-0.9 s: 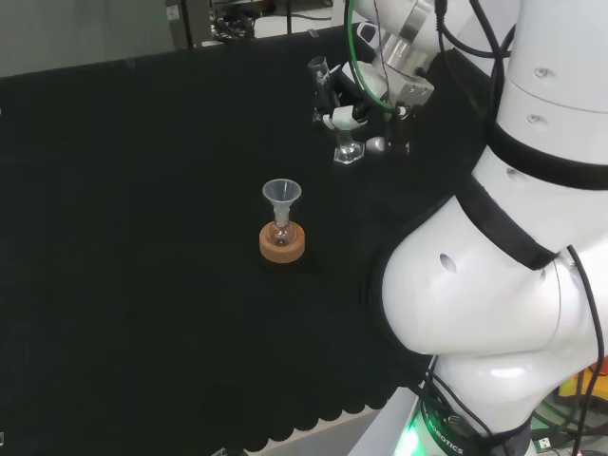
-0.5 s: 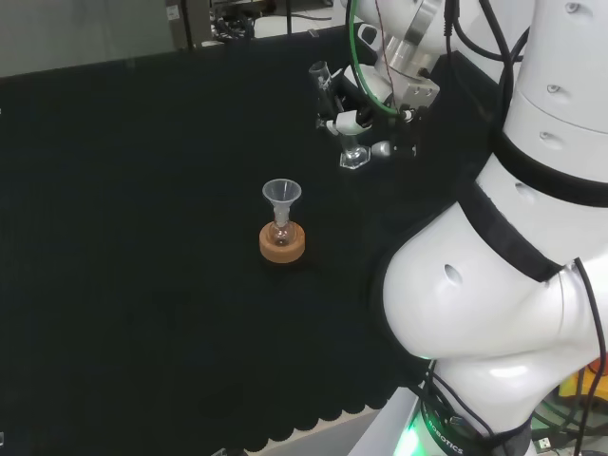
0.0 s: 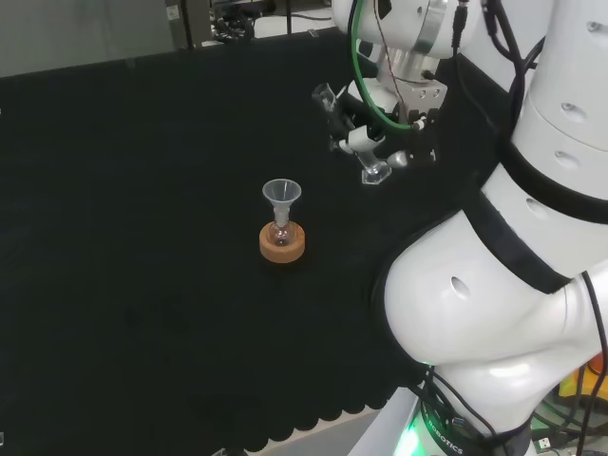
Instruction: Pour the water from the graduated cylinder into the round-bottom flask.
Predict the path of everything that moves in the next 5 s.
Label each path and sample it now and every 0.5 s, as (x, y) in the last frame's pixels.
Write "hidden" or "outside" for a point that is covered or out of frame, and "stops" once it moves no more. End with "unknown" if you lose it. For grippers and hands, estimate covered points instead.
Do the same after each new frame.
clear graduated cylinder: (351, 134) (365, 158) (360, 174) (348, 178) (348, 182) (349, 181) (349, 178) (347, 174) (346, 170) (346, 168) (342, 165)
robot's hand: (334, 144) (352, 171) (352, 191) (339, 193) (345, 198) (347, 198) (348, 195) (346, 190) (348, 186) (348, 183) (346, 181)

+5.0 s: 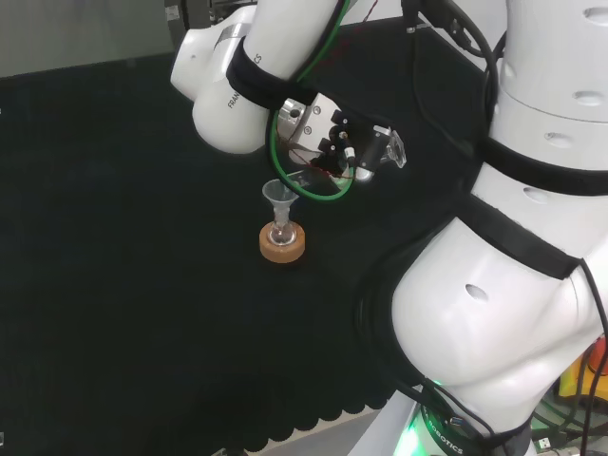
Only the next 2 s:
clear graduated cylinder: (342, 165) (343, 161) (344, 158) (347, 154) (350, 154)
robot's hand: (346, 181) (347, 177) (347, 175) (348, 169) (343, 169)

